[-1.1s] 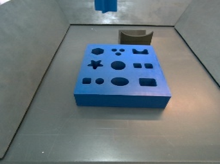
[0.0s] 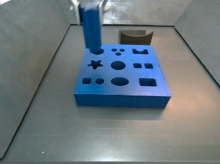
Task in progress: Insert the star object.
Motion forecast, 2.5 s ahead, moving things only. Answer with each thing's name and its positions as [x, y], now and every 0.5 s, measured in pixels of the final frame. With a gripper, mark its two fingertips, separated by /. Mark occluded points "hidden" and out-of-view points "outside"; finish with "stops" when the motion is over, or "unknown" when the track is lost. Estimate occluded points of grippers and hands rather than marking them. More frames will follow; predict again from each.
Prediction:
blue star peg: [92, 28] [89, 40] [92, 48] stops
robot gripper: [80, 25]/[101, 25] [79, 37]/[98, 38] [82, 45]/[101, 47] [83, 45]/[102, 46] [84, 46]/[103, 45] [84, 47]/[103, 45]

